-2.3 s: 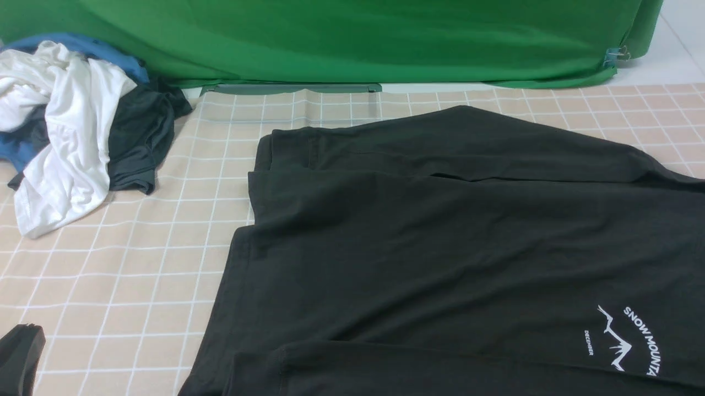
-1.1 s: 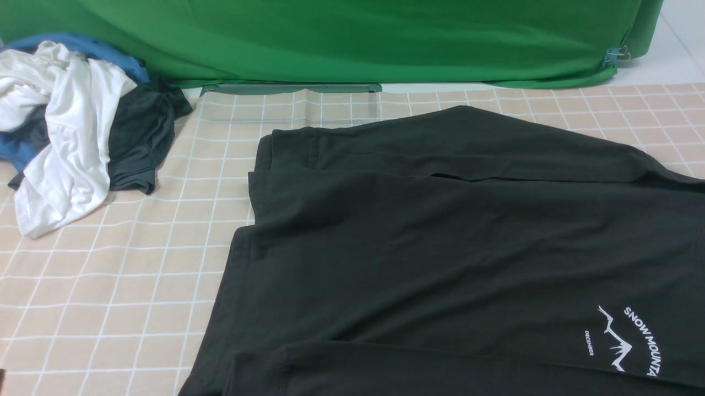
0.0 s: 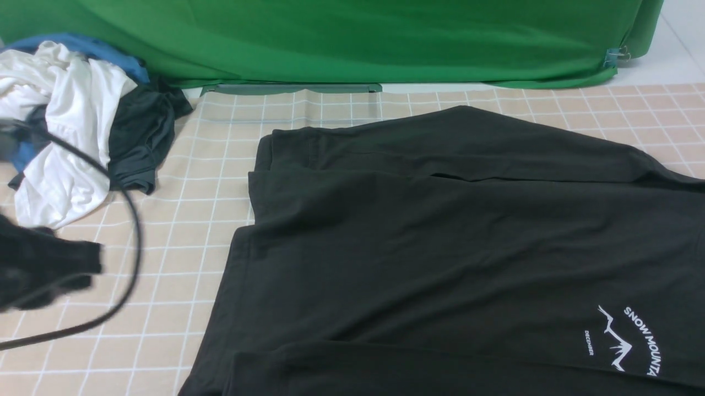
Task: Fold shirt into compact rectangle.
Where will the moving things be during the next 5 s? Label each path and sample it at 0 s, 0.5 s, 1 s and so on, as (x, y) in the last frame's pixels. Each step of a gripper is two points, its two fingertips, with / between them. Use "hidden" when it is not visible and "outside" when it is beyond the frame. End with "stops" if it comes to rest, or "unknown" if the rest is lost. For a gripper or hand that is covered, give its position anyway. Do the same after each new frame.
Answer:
dark long-sleeve shirt: (468, 270) (468, 270) (468, 270) (468, 269) (468, 268) (468, 266) (468, 265) (468, 265) (468, 265) (464, 266) (444, 275)
robot's left gripper: (75, 270)/(77, 270) (229, 354)/(231, 354) (227, 356)/(266, 368) (251, 373)/(261, 376) (262, 300)/(265, 301) (269, 175)/(272, 176) (275, 188)/(278, 189) (193, 238)/(215, 245) (184, 379)/(211, 382) outside outside
robot's right gripper: outside (678, 290)/(682, 288) (650, 273)/(654, 271) (645, 271)/(649, 269) (645, 272)/(649, 269) (638, 259)/(643, 256) (639, 264)/(646, 260) (632, 350)/(646, 342) (582, 378)/(606, 358) (572, 369)/(595, 349) outside/(605, 380)

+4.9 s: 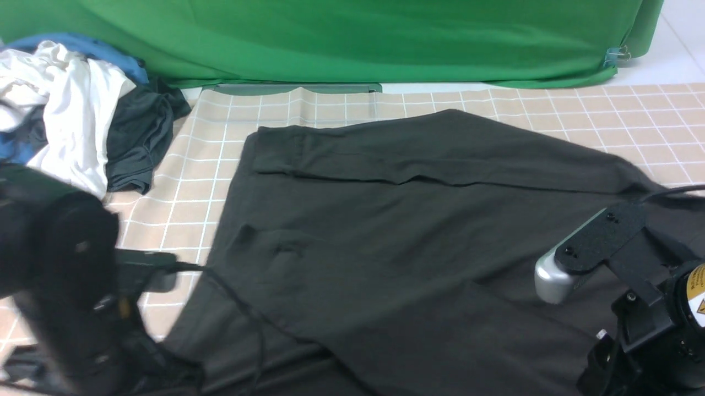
dark long-sleeve shirt: (448, 272) (432, 282) (430, 284) (429, 283) (428, 283) (428, 282) (426, 287) (423, 292) stops
robot's left gripper: outside outside (118, 260)/(165, 258) (201, 180)/(236, 176) (222, 188)/(252, 187) (238, 175)/(241, 175) (201, 163)/(204, 163) (188, 292)/(192, 292) (169, 322)/(191, 322) (174, 126)/(212, 121) (209, 152)/(244, 153)
robot's right gripper: (587, 389)/(609, 366) outside/(561, 395) outside/(561, 394) outside/(557, 375) (511, 366)/(543, 328) (511, 365)/(543, 328) (512, 361)/(544, 323) (518, 340)/(549, 301) (546, 295)/(581, 259) (682, 194)/outside (676, 195)/outside

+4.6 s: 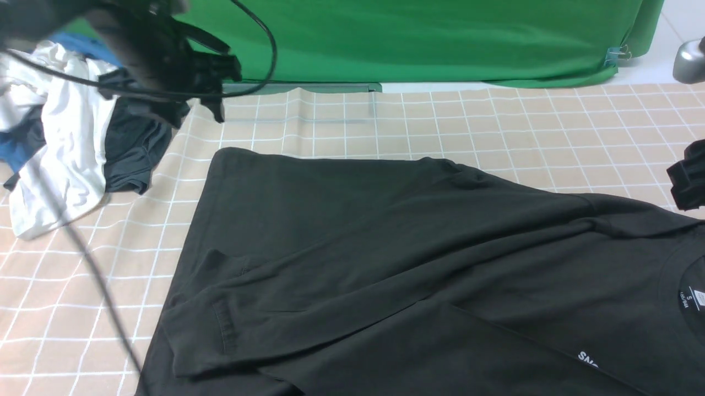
dark long-sleeve shirt: (422, 293) (422, 293) (416, 287) (411, 283) (408, 279) (401, 249) (401, 259) stops
robot's left gripper: (183, 120)/(220, 116) (213, 155)/(247, 155) (227, 158)/(229, 158) (201, 122)/(203, 122) (201, 122)/(204, 122) (180, 100)/(183, 100) (165, 76)/(185, 78) (154, 107)/(156, 107) (104, 394)/(123, 392) outside outside
robot's right gripper: (681, 197)/outside (676, 194)/outside (677, 187)/outside (584, 180)/(628, 165) (546, 202)/(561, 194) (549, 131)/(553, 129) (532, 111)/(560, 102) (642, 59)/(645, 58) (662, 218)/(665, 217) (628, 215)/(631, 214) (598, 286)/(615, 277)

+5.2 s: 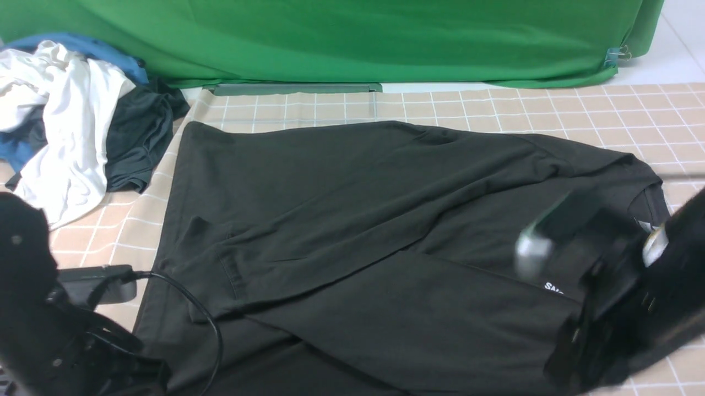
dark long-sleeve shirt: (401, 265) (401, 266) (405, 246) (406, 214) (407, 182) stops
robot's left gripper: outside outside (115, 318)/(117, 318) (150, 168)/(151, 167) (188, 95)/(190, 95) (182, 106)/(198, 101) (245, 88)/(247, 88) (302, 144)/(303, 144) (215, 97)/(217, 97) (174, 177)/(176, 177) (166, 209)/(205, 206)
robot's right gripper: (558, 367)/(582, 338) outside/(518, 393) (530, 379)/(534, 371) (542, 218)/(547, 211) (488, 112)/(493, 107) (457, 126)/(469, 114) (512, 61)/(515, 58) (501, 82)/(503, 81) (502, 62)/(504, 61) (553, 131)/(555, 129) (535, 128)/(538, 127)

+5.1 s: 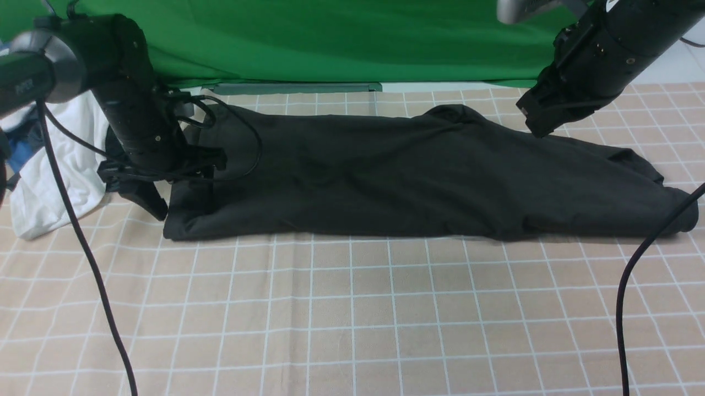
dark long-sleeve shirt: (408, 179) (408, 179) (382, 189) (373, 193) (369, 195) (369, 195) (369, 194) (369, 193) (369, 192) (369, 192) (364, 189)
robot's left gripper: (170, 214)/(210, 211) (192, 207)/(195, 207) (145, 228)/(148, 228) (118, 225)/(125, 225) (123, 212)/(155, 211) (202, 241)/(203, 241) (200, 242)/(202, 242) (199, 242)/(201, 242) (204, 184)/(205, 183) (199, 219)/(201, 219) (163, 158)/(164, 158)
robot's right gripper: (534, 128)/(536, 127) (532, 128)/(535, 127) (531, 124)/(533, 123) (598, 115)/(621, 106) (549, 175)/(580, 162) (524, 181)/(541, 173) (537, 137)/(540, 136) (539, 137)/(550, 132) (515, 70)/(519, 69) (410, 139)/(413, 138) (457, 108)/(460, 107)

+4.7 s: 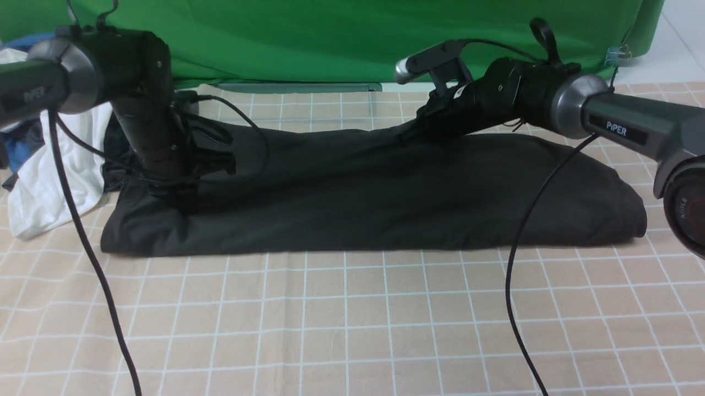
dark long-sleeve shirt: (366, 190) (363, 188) (363, 188) (363, 188) (397, 192) (471, 197) (411, 191) (364, 192) (354, 197) stops
robot's left gripper: (190, 209)/(191, 209) (141, 151)/(143, 151) (142, 293)/(144, 293) (137, 304)/(139, 303) (140, 305)/(142, 305) (140, 308)/(142, 307) (130, 283)/(132, 283) (108, 216)/(110, 216) (109, 217)/(111, 217) (133, 206)/(135, 206) (274, 155)/(275, 155)
robot's right gripper: (414, 129)/(417, 128) (546, 90)/(548, 89) (619, 183)/(653, 183) (587, 201)/(631, 201) (602, 206)/(612, 204) outside (526, 72)/(538, 70) (311, 116)/(322, 114) (267, 154)/(289, 156) (348, 124)/(359, 118) (435, 187)/(438, 185)

